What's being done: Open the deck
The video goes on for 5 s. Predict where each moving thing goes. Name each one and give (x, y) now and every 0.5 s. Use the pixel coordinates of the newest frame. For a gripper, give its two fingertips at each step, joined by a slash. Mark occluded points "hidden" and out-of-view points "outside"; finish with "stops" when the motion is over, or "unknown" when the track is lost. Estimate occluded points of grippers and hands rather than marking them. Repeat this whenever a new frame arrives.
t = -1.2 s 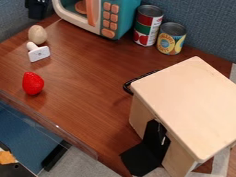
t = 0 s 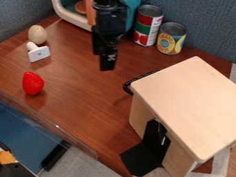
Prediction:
wooden drawer with red front and black handle: (181, 114) (181, 114) (181, 114) (181, 114) (181, 114) (174, 107) (166, 99) (158, 91) (154, 87) (153, 85) (151, 84)
black robot gripper: (107, 69)/(97, 54) (128, 72)/(114, 58) (143, 82)/(126, 69) (147, 90)/(133, 82) (142, 87)/(137, 83) (133, 79)/(128, 75) (125, 71)/(121, 67) (119, 63)/(115, 59) (116, 59)/(111, 56) (114, 59)/(109, 55) (113, 59)/(108, 54)

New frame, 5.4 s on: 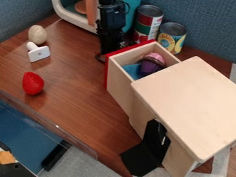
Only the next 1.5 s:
black robot gripper: (111, 58)/(106, 54) (119, 56)/(111, 46) (126, 53)/(116, 39) (132, 51)/(119, 33)

